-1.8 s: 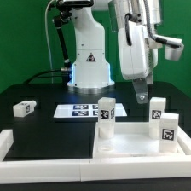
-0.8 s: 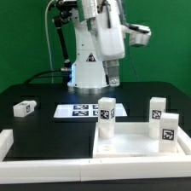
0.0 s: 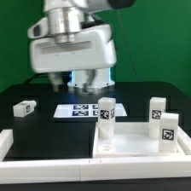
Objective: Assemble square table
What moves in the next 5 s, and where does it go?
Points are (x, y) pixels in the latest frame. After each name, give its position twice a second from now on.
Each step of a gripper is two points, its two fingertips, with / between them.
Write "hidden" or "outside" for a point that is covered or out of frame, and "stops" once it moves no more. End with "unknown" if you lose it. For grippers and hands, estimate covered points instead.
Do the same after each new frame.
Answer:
white table leg: (25, 108) (25, 108) (25, 108) (25, 108) (25, 108) (25, 108) (25, 108) (24, 108) (25, 105) (25, 99) (25, 97)
gripper: (66, 92)/(89, 92) (46, 95)/(70, 95) (26, 96)/(48, 93) (19, 93)/(39, 91) (5, 99)/(24, 98) (6, 104)/(25, 104) (11, 107)/(26, 107) (14, 107)/(23, 107) (14, 107)/(23, 107) (19, 93)/(28, 92) (15, 93)/(25, 93)

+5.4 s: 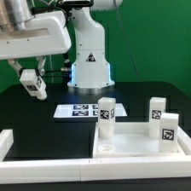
white table leg: (33, 84) (30, 85) (43, 77) (67, 80) (97, 97) (109, 107) (109, 115) (108, 123) (108, 125) (107, 128) (107, 130)
gripper: (24, 76)/(36, 75) (26, 74)/(38, 74) (43, 56)/(58, 55) (52, 65)/(66, 65) (106, 89)/(122, 89) (103, 91)/(119, 91) (106, 110)/(122, 111) (106, 109)/(122, 111) (101, 110)/(117, 112) (102, 115)/(117, 116) (103, 115)/(118, 117)

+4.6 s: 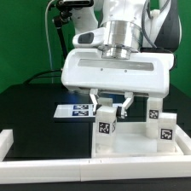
white table leg: (106, 130) (107, 130) (110, 131) (110, 131) (110, 131) (110, 131) (109, 131) (108, 131) (106, 130) (107, 131) (110, 132)
gripper: (101, 115)/(117, 117) (99, 115)/(122, 118) (93, 114)/(128, 118) (96, 114)/(131, 118) (90, 112)/(125, 114) (89, 108)/(123, 111) (91, 116)/(125, 120) (96, 122)/(117, 126) (100, 122)/(113, 127) (101, 123)/(107, 129) (111, 124)/(109, 129)

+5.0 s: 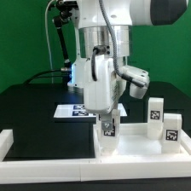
white table leg: (110, 132) (110, 132) (110, 132) (111, 132) (112, 132) (110, 132) (113, 132) stops
white square tabletop with legs: (139, 141) (139, 141) (139, 141) (139, 141) (140, 141) (143, 141) stops
gripper: (111, 124)/(109, 129) (107, 121)/(114, 132) (98, 121)/(122, 131) (98, 124)/(129, 131) (108, 126)/(119, 130) (109, 124)/(109, 129) (117, 126)/(111, 131) (112, 122)/(122, 133) (103, 123)/(132, 131) (109, 125)/(124, 128) (110, 125)/(118, 129)

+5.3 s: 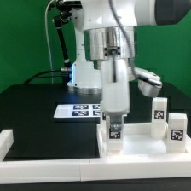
gripper: (116, 126)/(117, 131) (122, 126)/(117, 131) (116, 125)/(130, 133) (108, 126)/(139, 131) (112, 127)/(124, 131) (114, 128)/(115, 132) (119, 129)/(113, 133) (112, 122)/(127, 128) (102, 125)/(133, 129) (108, 126)/(121, 128) (111, 125)/(114, 129)

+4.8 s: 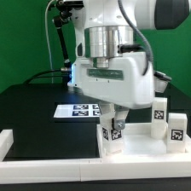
gripper: (109, 125)/(117, 129) (118, 127)/(115, 130) (119, 126)/(114, 131) (110, 125)/(121, 132) (102, 126)/(131, 131) (102, 127)/(122, 130) (107, 127)/(114, 130) (117, 127)/(113, 131) (121, 127)/(110, 132) (117, 124)/(123, 133) (107, 126)/(131, 134)

